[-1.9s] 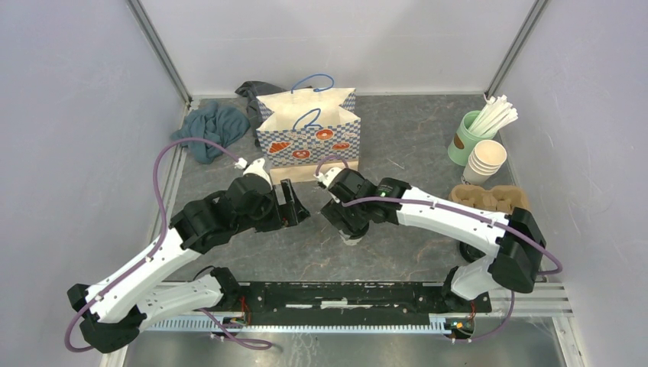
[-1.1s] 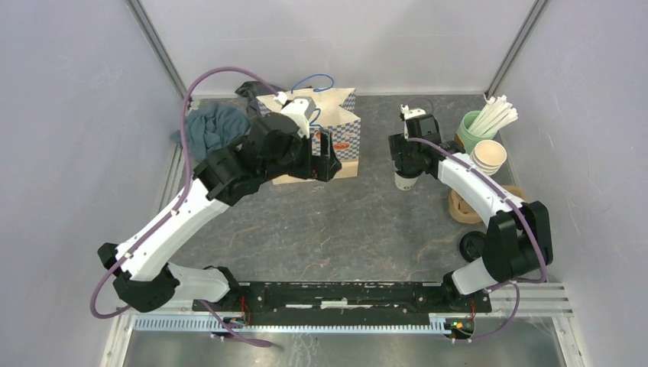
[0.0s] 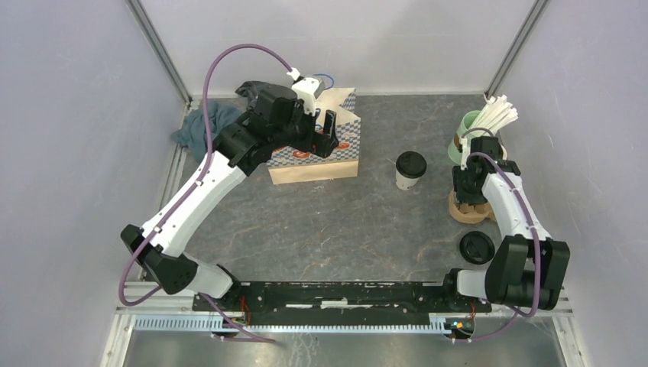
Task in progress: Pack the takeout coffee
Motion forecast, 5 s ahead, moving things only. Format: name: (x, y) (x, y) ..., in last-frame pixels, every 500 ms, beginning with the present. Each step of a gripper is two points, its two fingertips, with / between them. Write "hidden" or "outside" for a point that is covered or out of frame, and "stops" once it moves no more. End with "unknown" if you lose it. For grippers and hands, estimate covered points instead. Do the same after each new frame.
brown cardboard cup carrier: (488, 203) (486, 203) (485, 203) (485, 203) (485, 203) (485, 203) (487, 201) (498, 189) (483, 174) (453, 162) (415, 148)
robot's left gripper: (309, 132)/(337, 143) (308, 132)/(335, 143) (309, 134)/(336, 144) (310, 135)/(336, 146) (310, 135)/(336, 145) (310, 135)/(336, 145) (310, 135)/(336, 145) (310, 135)/(337, 146) (304, 129)/(332, 139) (289, 97)/(312, 88) (303, 109)/(322, 101)
robot's right gripper: (457, 203)/(469, 203) (452, 198)/(465, 200) (449, 197)/(462, 200) (449, 195)/(459, 198) (451, 194)/(457, 196) (452, 195)/(456, 196) (457, 191)/(460, 192) (475, 179)/(477, 180) (461, 162)/(463, 162) (427, 160)/(429, 160) (406, 145)/(407, 145)

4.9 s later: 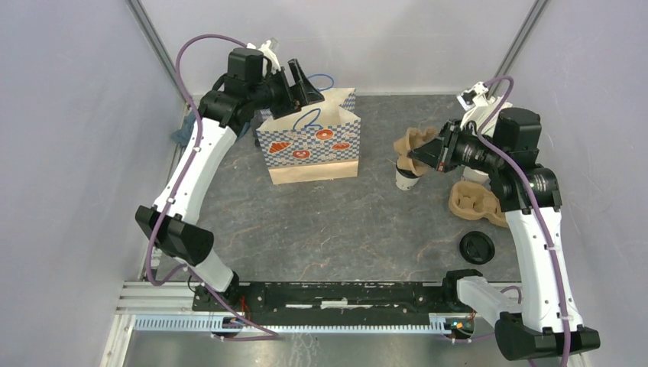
checkered paper bag with blue handles: (310, 136) (310, 136) (310, 136) (310, 136) (312, 139) (316, 149) (324, 167) (332, 183) (332, 194) (329, 198) (328, 199)
brown cardboard cup carrier: (417, 150) (401, 131) (393, 126) (393, 127) (392, 124) (391, 118) (388, 115) (384, 113) (350, 126) (328, 146) (333, 159)
robot's left gripper: (301, 108)/(322, 98) (316, 116)/(324, 113) (303, 121)/(327, 113) (301, 114)/(321, 108) (322, 116)/(328, 114) (320, 119)/(320, 119) (322, 164)/(322, 164) (337, 137)/(337, 137) (313, 167)/(326, 168) (251, 150)/(280, 143) (272, 158)/(297, 154)
robot's right gripper: (409, 152)/(410, 151) (404, 123)/(404, 123) (404, 127)/(404, 127) (403, 127)/(403, 127) (403, 125)/(404, 124) (404, 116)/(404, 116) (417, 100)/(416, 101) (418, 95)/(418, 96) (368, 117)/(368, 117) (339, 128)/(339, 129) (342, 138)/(342, 139)

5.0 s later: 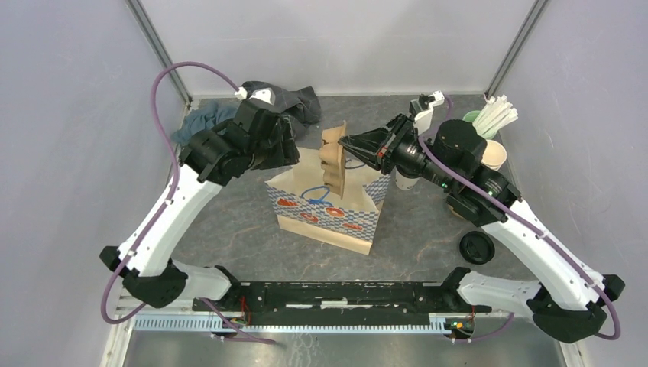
checkered paper bag with blue handles: (328, 199) (328, 199) (328, 199) (327, 198) (332, 200) (338, 199) (337, 198) (335, 195) (326, 188) (322, 185) (321, 185)
brown cardboard cup carrier: (333, 160) (332, 168) (339, 181) (345, 197) (347, 207) (343, 205) (339, 203) (335, 203) (326, 201) stops
robot's left gripper: (273, 158)/(297, 155) (283, 167)/(298, 166) (287, 165)/(287, 165) (281, 172)/(281, 172) (285, 174)/(285, 174) (287, 180)/(287, 180) (286, 180)/(286, 180) (280, 179)/(280, 179) (269, 179)/(269, 179) stops
robot's right gripper: (341, 139)/(342, 140) (335, 147)/(336, 148) (330, 160)/(331, 161) (324, 181)/(325, 181) (318, 195)/(319, 195) (321, 198)/(322, 198) (308, 196)/(323, 197) (308, 184)/(333, 177) (388, 111)/(426, 103) (401, 167)/(430, 158) (401, 169)/(428, 160)

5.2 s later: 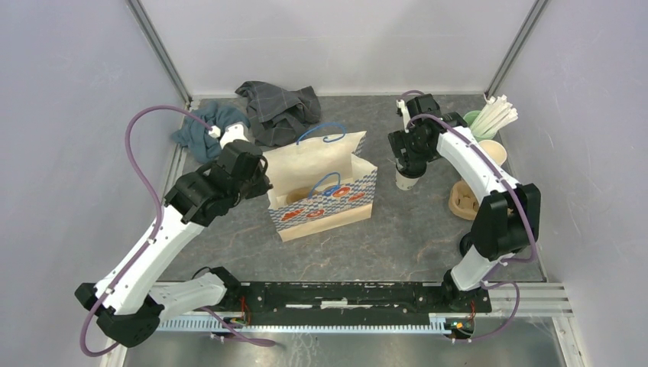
white coffee cup with black lid: (409, 171) (409, 171) (409, 171) (409, 171) (409, 171) (410, 169) (412, 164) (415, 159) (404, 146) (376, 128) (330, 154)
checkered paper bag with blue handles: (321, 185) (321, 185) (321, 185) (321, 185) (321, 185) (321, 185) (321, 185) (321, 185) (318, 183) (309, 178) (307, 183)
brown cardboard cup carrier: (322, 200) (322, 200) (322, 200) (322, 200) (322, 200) (322, 200) (322, 200) (322, 200) (319, 194) (313, 181) hidden
robot's left gripper: (266, 179)/(266, 179) (267, 179)/(267, 179) (268, 178)/(268, 178) (269, 177)/(269, 177) (269, 177)/(269, 177) (269, 177)/(269, 177) (265, 174)/(271, 172) (263, 178)/(272, 175) (269, 164)/(269, 164) (261, 154)/(261, 154) (263, 166)/(263, 166)
robot's right gripper: (402, 168)/(428, 160) (400, 168)/(424, 160) (399, 166)/(424, 159) (399, 163)/(423, 156) (399, 163)/(424, 156) (399, 164)/(423, 157) (400, 163)/(423, 156) (410, 154)/(434, 147) (411, 133)/(436, 122) (395, 127)/(413, 113) (346, 159)/(355, 140)

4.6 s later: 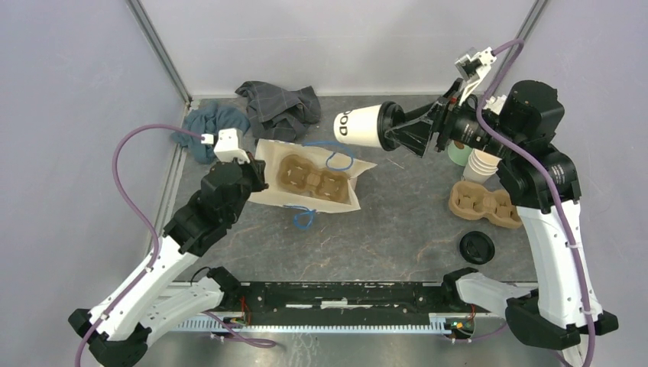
white coffee cup with black lid: (369, 126) (315, 164) (287, 192) (289, 200) hidden hidden hidden hidden hidden hidden hidden
checkered paper bag with blue handles: (308, 177) (307, 185) (307, 192) (308, 194) stops
robot's left gripper: (262, 161)/(262, 161) (262, 168)/(262, 168) (262, 169)/(262, 169) (259, 174)/(259, 174) (260, 177)/(260, 177) (259, 184)/(259, 184) (262, 189)/(262, 189) stops
robot's right gripper: (388, 130)/(403, 116) (333, 169)/(341, 148) (296, 202)/(311, 175) (292, 217)/(306, 187) (294, 216)/(301, 187) (301, 211)/(305, 184) (302, 208)/(305, 183) stops

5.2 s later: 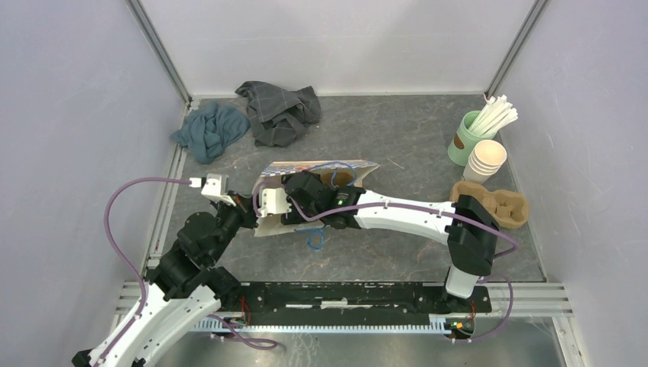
white coffee cup with black lid: hidden hidden hidden hidden (254, 201) (255, 196) (257, 186) (263, 170) (294, 145) (314, 135) (309, 145)
checkered paper bag with blue handles: (311, 197) (303, 192) (291, 185) (276, 178) (265, 178) (265, 183) (268, 193) (270, 196) stops
brown cardboard cup carrier: (319, 187) (312, 187) (298, 195) (283, 199) (271, 201) (270, 203) (275, 204) hidden hidden hidden hidden
robot's left gripper: (263, 193)/(263, 193) (258, 191)/(258, 191) (248, 191)/(250, 190) (204, 191)/(228, 186) (184, 173)/(209, 164) (198, 191)/(223, 181) (218, 205)/(240, 195) (222, 190)/(240, 180) (253, 153)/(273, 144) (289, 135)/(305, 118) (289, 136)/(298, 121)
robot's right gripper: (302, 204)/(302, 180) (295, 202)/(297, 178) (290, 212)/(294, 187) (274, 212)/(277, 188) (276, 215)/(280, 193) (273, 209)/(281, 187) (273, 205)/(283, 182) (282, 193)/(294, 167) (304, 170)/(322, 144) (318, 169)/(338, 145) (315, 172)/(334, 147)

